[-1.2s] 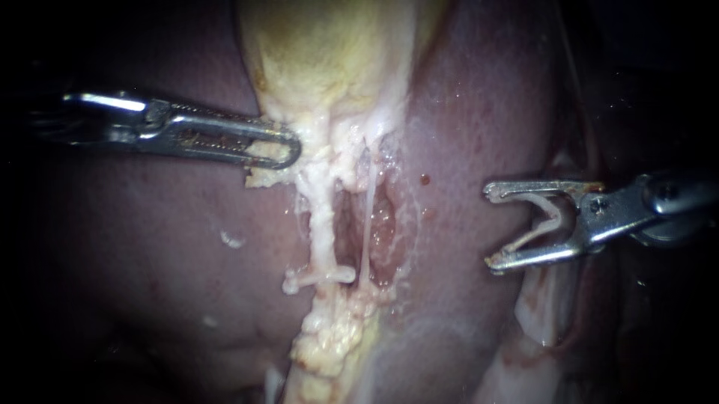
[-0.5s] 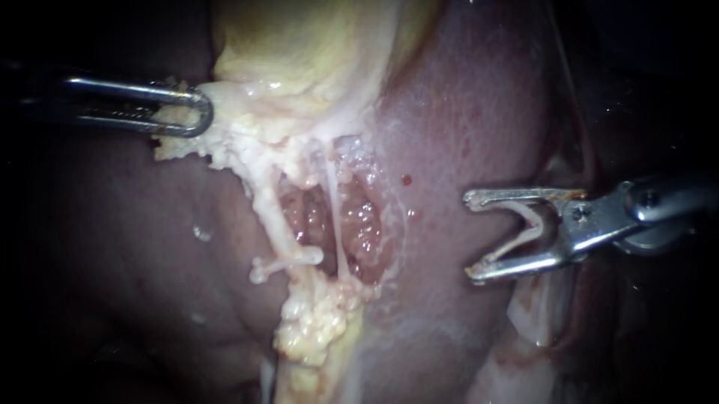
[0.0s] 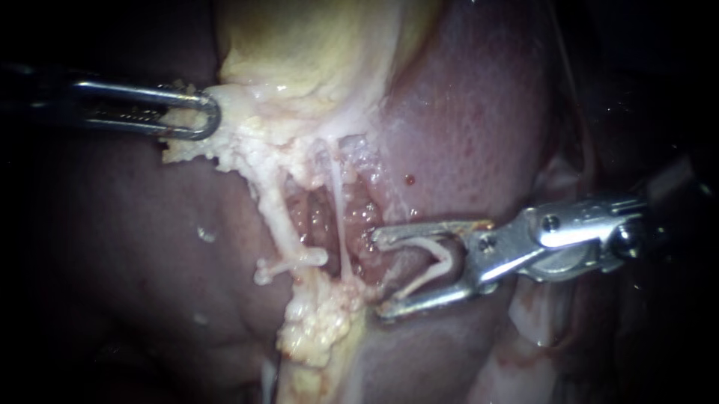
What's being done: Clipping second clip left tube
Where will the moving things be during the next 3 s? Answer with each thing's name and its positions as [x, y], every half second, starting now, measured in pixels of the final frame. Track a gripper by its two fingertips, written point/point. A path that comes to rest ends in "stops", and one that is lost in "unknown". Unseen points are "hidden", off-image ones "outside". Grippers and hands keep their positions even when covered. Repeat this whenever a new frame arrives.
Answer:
open white surgical clip: [416, 270] [374, 255] [341, 248] [320, 253] [299, 257] [290, 270] [298, 295]
thick white duct: [280, 226] [282, 227] [282, 228] [281, 227] [280, 227] [280, 231] [284, 242]
closed white surgical clip: [291, 265] [293, 266] [293, 267] [291, 268] [289, 268] [289, 275] [294, 294]
right clip applier: [373, 238]/[377, 312] [335, 227]/[339, 293] [303, 222]/[308, 284] [279, 228]/[288, 290] [255, 234]/[268, 295] [244, 250]/[259, 308] [253, 282]/[267, 332]

